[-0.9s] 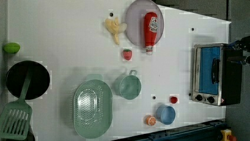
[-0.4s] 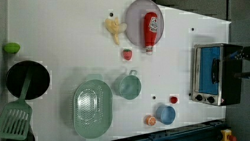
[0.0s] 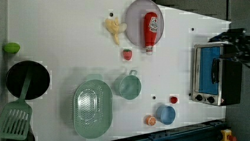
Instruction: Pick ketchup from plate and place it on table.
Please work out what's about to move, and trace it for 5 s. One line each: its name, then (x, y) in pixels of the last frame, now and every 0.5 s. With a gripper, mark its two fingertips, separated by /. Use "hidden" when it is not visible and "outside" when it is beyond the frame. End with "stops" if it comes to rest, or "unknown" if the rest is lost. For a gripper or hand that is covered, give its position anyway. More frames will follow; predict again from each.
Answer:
red plush ketchup bottle: (150, 32) (150, 32) (150, 32) (150, 32) (150, 32) (150, 32) (156, 31) (166, 29) (192, 26) (193, 53) (182, 71)
black robot gripper: (208, 41)/(220, 57) (178, 40)/(191, 50) (165, 35)/(179, 42) (153, 30)/(166, 34) (145, 28)/(158, 33) (143, 30)/(154, 32) (148, 30)/(159, 31) (157, 28)/(168, 29) (182, 23)/(194, 26) (183, 50)/(195, 53) (176, 67)/(187, 70)

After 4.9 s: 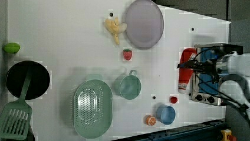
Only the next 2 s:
red plush ketchup bottle: (186, 69) (172, 75) (159, 81) stops
black robot gripper: (177, 66)/(188, 69) (170, 69)/(181, 73) (165, 71)/(177, 77) (216, 61)/(222, 70) (240, 63)/(246, 76)

